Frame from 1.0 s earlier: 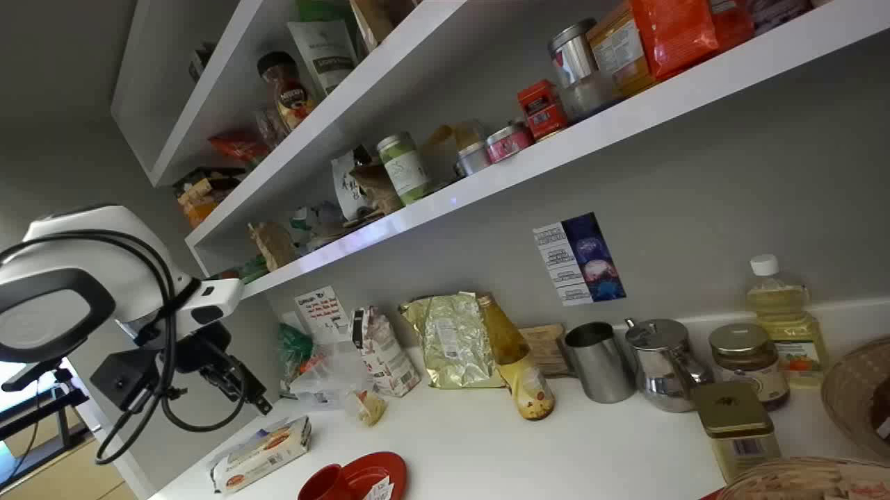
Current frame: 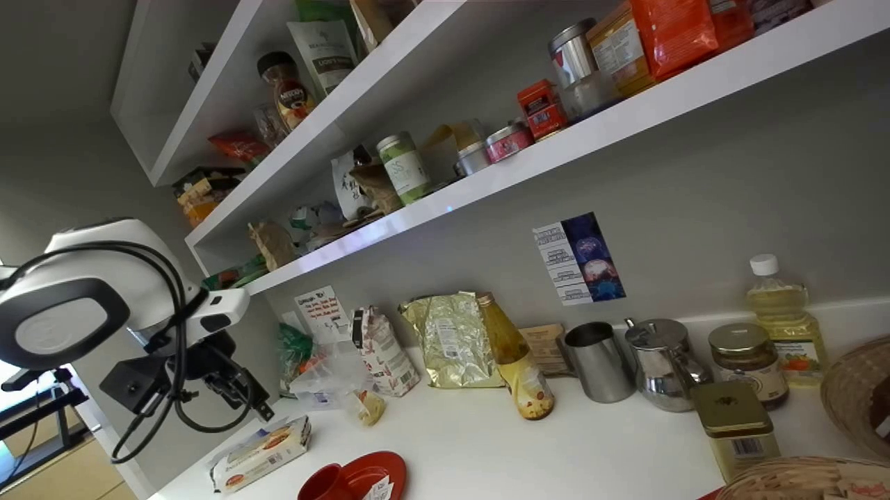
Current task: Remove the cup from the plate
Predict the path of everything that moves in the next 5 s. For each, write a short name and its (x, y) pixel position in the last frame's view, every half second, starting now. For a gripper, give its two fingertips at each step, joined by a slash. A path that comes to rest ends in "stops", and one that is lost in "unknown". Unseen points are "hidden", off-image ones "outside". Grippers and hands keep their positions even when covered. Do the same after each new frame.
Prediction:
gripper: (271, 420)/(243, 407) (281, 456)/(251, 448) (319, 479)/(290, 472) (351, 482)/(327, 471) (346, 486)/(324, 474) (332, 486)/(311, 475) (332, 487)/(311, 475) (337, 499)/(316, 485) (337, 499)/(316, 485) (331, 499)/(320, 492) (324, 493)/(322, 492)

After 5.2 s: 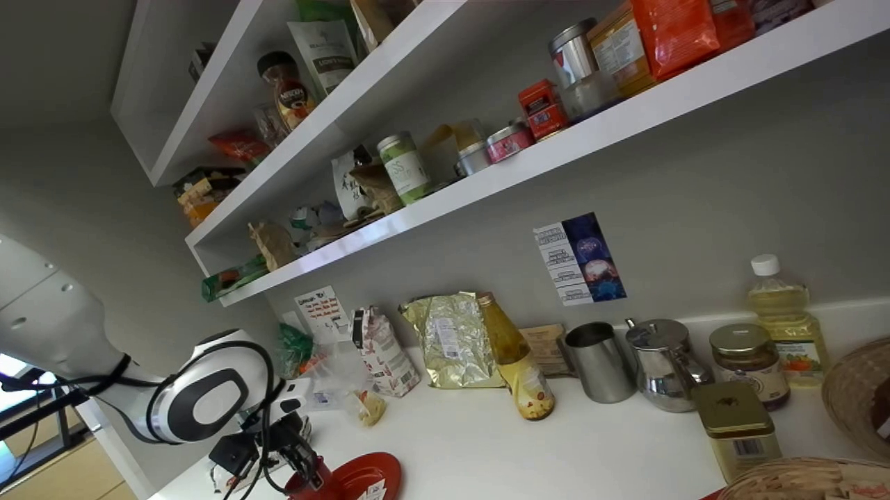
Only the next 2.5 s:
red mug: (313, 483) (309, 473) (305, 462) (281, 460) (265, 463) (268, 485)
gripper: (318, 487)/(317, 486) (315, 462)/(313, 461) (312, 459)/(310, 458) (285, 457)/(283, 456) (268, 461)/(266, 460) (272, 485)/(271, 484)

